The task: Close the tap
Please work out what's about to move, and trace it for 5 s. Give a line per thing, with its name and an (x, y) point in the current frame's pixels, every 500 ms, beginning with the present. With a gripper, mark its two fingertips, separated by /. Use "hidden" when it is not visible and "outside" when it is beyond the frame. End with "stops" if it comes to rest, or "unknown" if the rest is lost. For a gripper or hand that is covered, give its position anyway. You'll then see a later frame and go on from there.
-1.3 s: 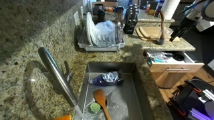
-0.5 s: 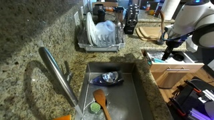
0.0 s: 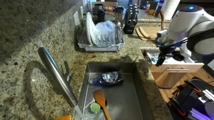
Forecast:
gripper: (159, 57)/(157, 65) (141, 70)/(141, 81) (136, 69)/(136, 79) (104, 74)/(103, 87) (97, 70)/(95, 81) (83, 60)/(81, 70) (82, 51)/(78, 60) (82, 48)/(78, 55) (84, 48)/(80, 53) (86, 49)/(82, 54) (87, 51)/(82, 56)

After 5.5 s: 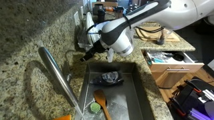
gripper: (86, 54)/(82, 60) (85, 56)/(81, 63) (76, 61)/(72, 69) (76, 60)/(72, 68) (70, 54)/(66, 63) (61, 50)/(57, 58) (62, 48)/(56, 56) (65, 45)/(59, 52) (71, 43)/(64, 50) (75, 44)/(67, 51) (81, 44)/(74, 48)

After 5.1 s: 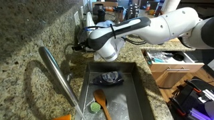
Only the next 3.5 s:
gripper: (81, 44)/(73, 48) (86, 54)/(78, 57) (78, 65)/(69, 68) (76, 64)/(67, 64) (76, 65)/(67, 64) (76, 65)/(67, 64) (76, 68)/(67, 67) (75, 71)/(66, 70)

